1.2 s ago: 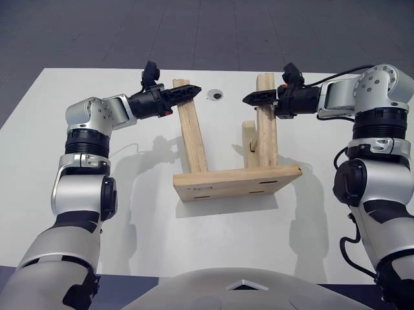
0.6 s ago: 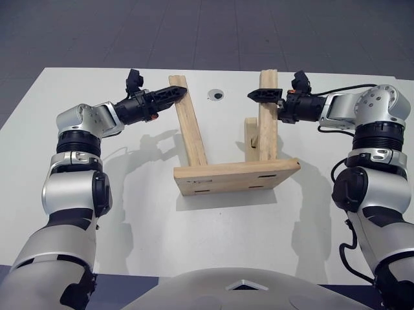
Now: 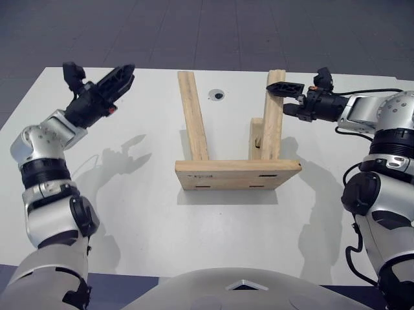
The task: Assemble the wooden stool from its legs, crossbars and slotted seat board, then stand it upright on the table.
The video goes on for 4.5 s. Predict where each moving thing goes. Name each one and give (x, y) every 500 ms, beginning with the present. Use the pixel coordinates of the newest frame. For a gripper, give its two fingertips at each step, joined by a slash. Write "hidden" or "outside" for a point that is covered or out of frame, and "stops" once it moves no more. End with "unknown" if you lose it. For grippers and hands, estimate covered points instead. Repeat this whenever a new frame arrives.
wooden stool: (234, 141) (239, 139) (236, 138) (237, 138) (238, 135) (235, 130) (220, 92) (212, 67) (192, 59) (188, 57)
left gripper: (134, 64)/(135, 76) (149, 126)/(169, 149) (168, 140)/(187, 172) (178, 141)/(195, 164) (182, 143)/(190, 157) (179, 138)/(183, 150) (158, 63)/(158, 71) (156, 25)/(155, 33) (144, 26)/(137, 46) (121, 24)/(111, 53)
right gripper: (266, 88)/(274, 107) (309, 87)/(308, 96) (307, 139)/(306, 165) (287, 159)/(284, 183) (282, 159)/(279, 174) (291, 148)/(285, 161) (281, 54)/(284, 63) (274, 26)/(273, 37) (248, 6)/(246, 13) outside

